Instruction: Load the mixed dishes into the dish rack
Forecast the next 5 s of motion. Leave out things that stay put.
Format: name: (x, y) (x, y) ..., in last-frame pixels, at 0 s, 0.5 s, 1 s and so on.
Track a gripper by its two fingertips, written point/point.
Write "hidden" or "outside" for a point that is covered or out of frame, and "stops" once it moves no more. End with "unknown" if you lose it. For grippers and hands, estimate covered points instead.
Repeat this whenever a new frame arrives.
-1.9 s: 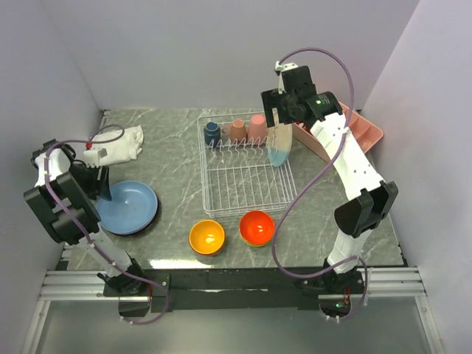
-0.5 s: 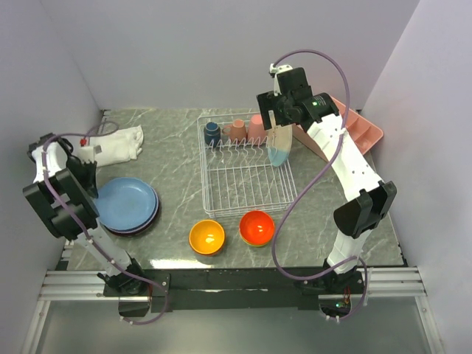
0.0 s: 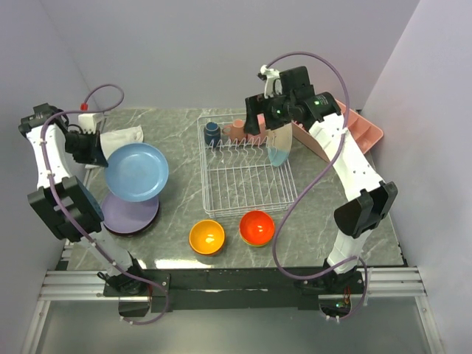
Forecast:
blue plate: (136, 172) (168, 153) (179, 151) (189, 150) (215, 138) (252, 133) (275, 132) (272, 138) stops
robot's left gripper: (107, 164)/(107, 164) (140, 144)/(140, 144) (152, 142)/(152, 142) (160, 142)/(160, 142) (144, 139)/(158, 141) (140, 131)/(155, 132) (143, 139)/(157, 140) (142, 139)/(156, 141) (137, 144)/(153, 146) (116, 175)/(133, 177) (106, 200)/(120, 201)
robot's right gripper: (245, 130)/(265, 123) (217, 134)/(231, 130) (198, 146)/(213, 141) (203, 145)/(204, 144) (234, 128)/(236, 127) (279, 122)/(281, 121) (287, 121)/(289, 120) (280, 133)/(283, 132) (269, 137)/(292, 131) (258, 128)/(283, 121) (243, 132)/(267, 125)

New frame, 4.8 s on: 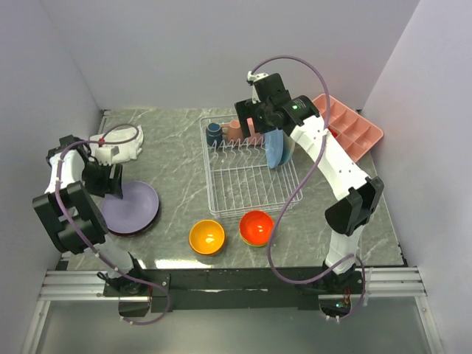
purple plate: (130, 206) (130, 206) (130, 206) (130, 206) (131, 201) (143, 176) (161, 154) (174, 154) (177, 154) (216, 135) (256, 119)
robot's left gripper: (105, 195)/(122, 196) (110, 205)/(118, 205) (92, 182)/(107, 183) (98, 199)/(109, 198) (108, 201)/(108, 201) (107, 168)/(107, 168) (136, 146)/(136, 146) (152, 149)/(152, 149) (153, 149)/(153, 149) (142, 140)/(154, 141) (141, 138)/(154, 138)
robot's right gripper: (245, 131)/(269, 124) (242, 132)/(266, 125) (243, 136)/(267, 128) (242, 136)/(266, 128) (242, 137)/(266, 128) (225, 138)/(246, 128) (200, 146)/(217, 140) (186, 149)/(203, 143) (194, 150)/(196, 149) (220, 128)/(221, 127) (270, 114)/(272, 113)

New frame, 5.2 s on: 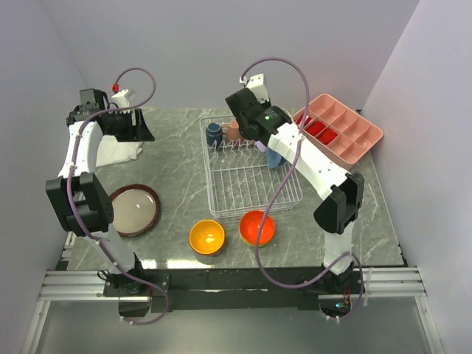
purple plate: (258, 125) (257, 136) (252, 141) stops
beige plate with brown rim: (132, 210) (132, 210) (132, 210) (132, 210) (131, 210) (128, 210) (126, 209) (139, 207) (153, 187) (157, 183) (159, 179)
robot's left gripper: (141, 139)/(154, 138) (142, 141)/(154, 141) (141, 142)/(154, 141) (123, 161)/(139, 162) (105, 204)/(121, 203) (101, 205)/(116, 204) (95, 201)/(111, 200) (117, 206)/(118, 206) (131, 183)/(131, 183) (137, 182)/(137, 182) (136, 174)/(136, 174)
robot's right gripper: (272, 120)/(274, 120) (268, 131)/(270, 130) (263, 138)/(264, 137) (257, 137)/(282, 128) (237, 144)/(260, 133) (235, 146)/(258, 134) (234, 146)/(257, 134) (233, 149)/(255, 137) (216, 153)/(230, 144) (185, 161)/(195, 153) (175, 169)/(189, 160)

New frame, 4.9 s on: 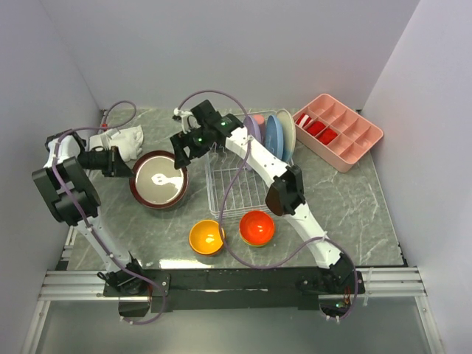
beige plate with brown rim: (159, 179) (159, 179) (164, 184) (181, 137) (218, 117) (234, 119) (234, 125) (233, 130) (233, 134) stops
robot's left gripper: (136, 175)/(136, 175) (137, 174)/(137, 174) (133, 161)/(139, 160) (112, 141)/(127, 142) (118, 140)/(133, 139) (122, 143)/(136, 142) (122, 145)/(137, 145) (122, 148)/(137, 148) stops
robot's right gripper: (175, 168)/(189, 159) (176, 168)/(178, 167) (182, 169)/(182, 169) (198, 128)/(199, 128) (240, 108)/(241, 108) (248, 113)/(249, 112) (251, 115)/(252, 115) (245, 124)/(246, 124) stops

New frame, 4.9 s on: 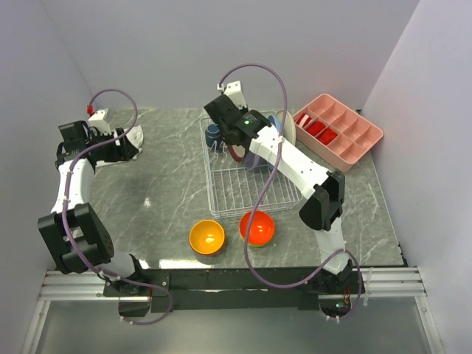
purple plate: (251, 142) (251, 142) (251, 142) (251, 143) (254, 145) (257, 147) (260, 148) stops
beige plate with brown rim: (235, 134) (232, 134) (229, 136) (229, 139) (232, 143) (234, 153) (237, 151) stops
robot's left gripper: (122, 151)/(138, 150) (122, 151)/(138, 151) (123, 152)/(139, 152) (124, 151)/(140, 151) (124, 152)/(140, 151) (125, 152)/(141, 151) (125, 151)/(141, 151) (131, 150)/(147, 151) (179, 186)/(188, 197) (197, 209)/(204, 221) (196, 218)/(202, 227)
robot's right gripper: (247, 127)/(248, 126) (244, 128)/(245, 127) (243, 129)/(244, 129) (239, 135)/(240, 135) (241, 138)/(242, 137) (246, 150)/(247, 149) (237, 145)/(256, 137) (240, 130)/(266, 121) (261, 162)/(282, 147) (264, 172)/(284, 154) (272, 161)/(293, 145)

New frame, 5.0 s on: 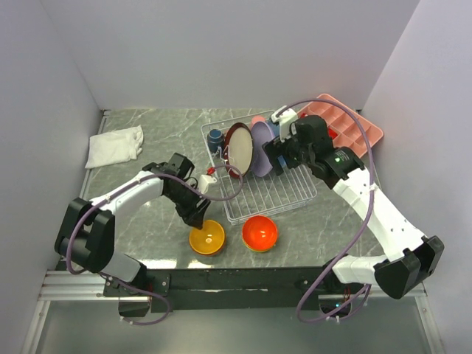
yellow bowl: (206, 237) (203, 231) (202, 224) (209, 209) (224, 192) (228, 191) (230, 187) (232, 182) (236, 175) (238, 174) (247, 175)
red patterned bowl: (207, 240) (204, 237) (201, 226) (198, 215) stops
robot's left gripper: (196, 218)/(202, 227) (199, 221)/(199, 221) (197, 205)/(197, 205) (205, 193)/(205, 193) (221, 181)/(221, 181) (224, 182)/(224, 182) (223, 181)/(223, 181) (225, 174)/(225, 174) (230, 164)/(231, 164) stops
robot's right gripper: (272, 161)/(293, 145) (281, 156)/(304, 142) (285, 154)/(310, 142) (277, 159)/(298, 145) (254, 194)/(259, 164) (244, 196)/(239, 175) (242, 206)/(235, 188) (242, 179)/(252, 163) (244, 166)/(253, 161) (249, 164)/(252, 162) (255, 165)/(255, 165)

